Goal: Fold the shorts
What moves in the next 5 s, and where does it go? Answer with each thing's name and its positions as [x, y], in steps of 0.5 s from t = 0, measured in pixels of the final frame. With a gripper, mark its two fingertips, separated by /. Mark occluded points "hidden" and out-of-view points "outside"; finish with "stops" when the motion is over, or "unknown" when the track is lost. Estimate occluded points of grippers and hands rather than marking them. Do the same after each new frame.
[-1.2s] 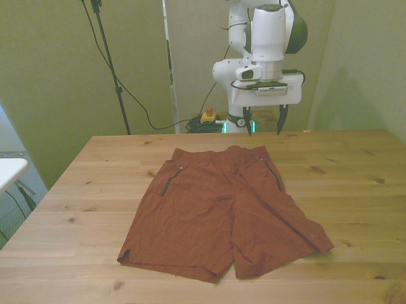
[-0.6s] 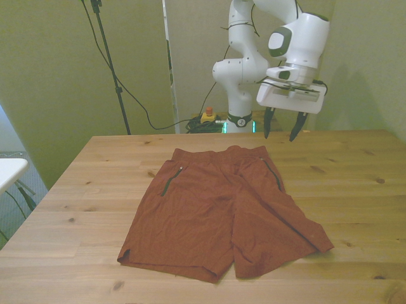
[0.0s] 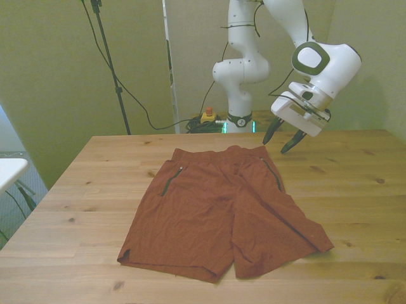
rust brown shorts: [221, 215] [221, 215] [221, 215] [221, 215] [221, 215] [222, 213] [222, 212] [216, 212] [209, 211] [204, 211] [203, 211]
gripper: [265, 142]/[282, 150] [254, 143]/[269, 152] [253, 146]/[268, 156] [252, 148]/[263, 155] [256, 151]/[261, 154] [266, 141]/[267, 141] [241, 126]/[242, 126] [211, 127]/[211, 127] [191, 141]/[191, 141] [181, 150]/[181, 150] [177, 144]/[182, 146]

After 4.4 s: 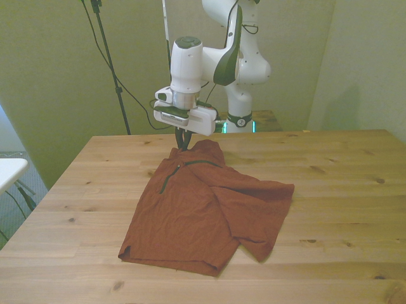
rust brown shorts: [204, 212] [203, 211] [203, 211] [203, 211] [203, 211] [203, 211] [202, 211] [201, 210] [200, 210] [191, 213] [183, 214]
gripper: [182, 150]/[182, 150] [179, 148]/[182, 150] [195, 132]/[207, 138] [252, 162]/[269, 170] [260, 172]/[275, 180] [244, 180]/[263, 189] [246, 186]/[261, 193] [252, 189]/[258, 192] [251, 188]/[251, 188] [206, 166]/[206, 166] [156, 176]/[156, 176]

